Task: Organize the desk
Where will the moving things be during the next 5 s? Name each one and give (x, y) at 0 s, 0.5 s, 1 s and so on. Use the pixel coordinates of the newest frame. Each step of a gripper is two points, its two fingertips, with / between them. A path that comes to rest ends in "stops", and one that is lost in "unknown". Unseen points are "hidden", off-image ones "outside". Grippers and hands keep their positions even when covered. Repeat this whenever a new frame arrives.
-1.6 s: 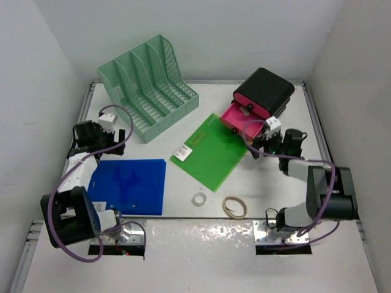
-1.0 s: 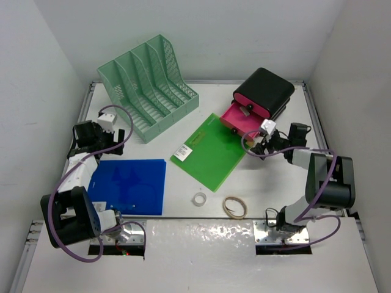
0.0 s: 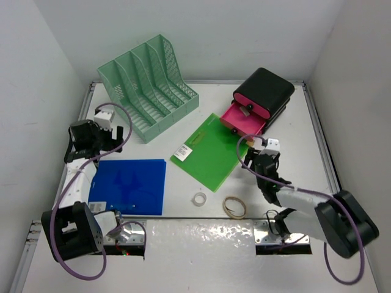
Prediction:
robot's right gripper: (246, 156)/(262, 159) (237, 145)/(253, 149) (240, 144)/(254, 148) (242, 140)/(253, 144) (244, 142)/(252, 144) (246, 142)/(251, 143) (245, 149)/(250, 150) (239, 152)/(244, 151) (225, 105)/(230, 103) (236, 108)/(242, 107) (234, 110)/(246, 107)

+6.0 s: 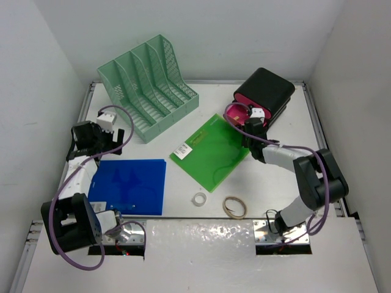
pink drawer with black knob: (245, 118) (250, 113) (252, 110) stops
pink drawer with black knob: hidden hidden (250, 120) (250, 120) (250, 120) (248, 121) (245, 125) stops
robot's right gripper: (246, 138)/(247, 138) (255, 123)/(255, 123) (250, 123)/(255, 123) (243, 128)/(251, 130) (244, 122)/(250, 124) (244, 122)/(249, 124) (236, 134)/(240, 136) (217, 140)/(232, 139) (200, 185)/(203, 180) (204, 195)/(208, 189) (201, 201)/(205, 195)

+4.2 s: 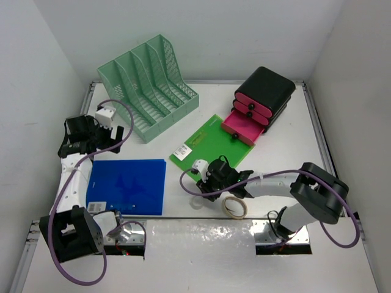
small clear tape roll: (197, 202) hidden hidden hidden hidden hidden hidden hidden (237, 125) stops
robot's right gripper: (202, 196)/(205, 190) (200, 197)/(204, 190) (200, 195)/(200, 195) (237, 133)/(237, 132) (241, 115)/(241, 115) (239, 118)/(239, 118) (238, 122)/(243, 117) (215, 127)/(235, 112) (224, 209)/(238, 193) (228, 215)/(243, 200) (233, 207)/(233, 207)

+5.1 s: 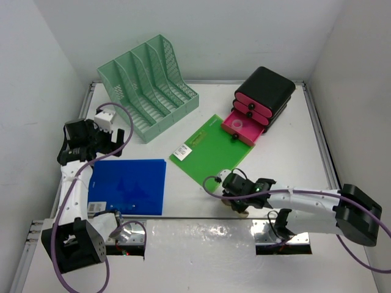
beige masking tape roll: (235, 205) hidden hidden hidden hidden (247, 129) (246, 131) (245, 131) (247, 131) stops
robot's right gripper: (234, 207)/(234, 207) (230, 153)/(231, 153) (239, 122)/(240, 122) (248, 129)/(249, 129) (245, 128)/(248, 126) (242, 133)/(251, 125) (240, 129)/(253, 119) (236, 125)/(236, 125) (238, 126)/(238, 126) (242, 124)/(242, 124) (221, 138)/(222, 137)

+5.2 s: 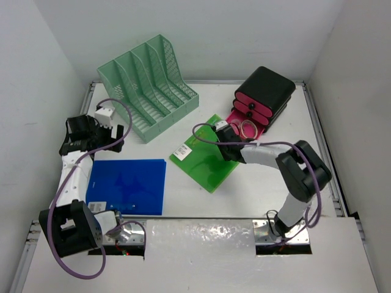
pink drawer with black knob: (242, 129) (243, 127) (248, 121) stops
green plastic folder: (213, 153) (213, 153) (213, 153) (213, 153) (213, 153) (213, 153) (213, 153) (213, 152) (214, 151) (216, 147) (220, 139)
robot's left gripper: (104, 136)/(124, 142) (107, 133)/(126, 139) (140, 133)/(155, 143) (160, 147)/(172, 159) (168, 146)/(177, 153) (164, 154)/(168, 169) (172, 151)/(173, 161) (175, 154)/(175, 159) (174, 154)/(174, 155) (177, 146)/(178, 147) (178, 127)/(178, 128)
robot's right gripper: (228, 154)/(228, 153) (246, 143)/(246, 143) (254, 126)/(254, 126) (258, 125)/(258, 124) (236, 124)/(243, 121) (232, 155)/(240, 152) (233, 150)/(241, 147) (234, 149)/(243, 146) (234, 153)/(243, 150) (234, 159)/(245, 151) (233, 161)/(246, 141)

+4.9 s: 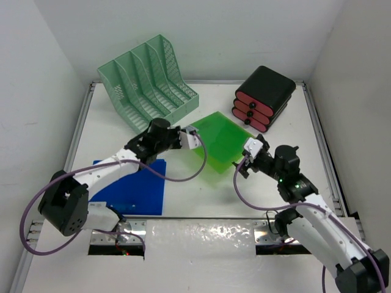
green plastic folder: (220, 140) (219, 131) (218, 129) (217, 129) (215, 125) (213, 123) (213, 124) (213, 123) (213, 124) (214, 126) (215, 126)
robot's left gripper: (178, 132)/(179, 133) (178, 119)/(178, 120) (178, 119)/(178, 120) (178, 120)/(178, 121) (175, 118)/(176, 119) (179, 96)/(188, 118) (188, 74)/(193, 101) (199, 113)/(193, 136) (198, 130)/(198, 131) (199, 126)/(198, 128) (185, 76)/(198, 101)
robot's right gripper: (232, 161)/(245, 142) (235, 165)/(246, 144) (233, 163)/(242, 143) (226, 150)/(235, 130) (223, 137)/(223, 137) (225, 136)/(225, 136) (224, 137)/(224, 137) (224, 136)/(224, 136) (220, 142)/(224, 135) (218, 135)/(218, 135) (223, 130)/(223, 130)

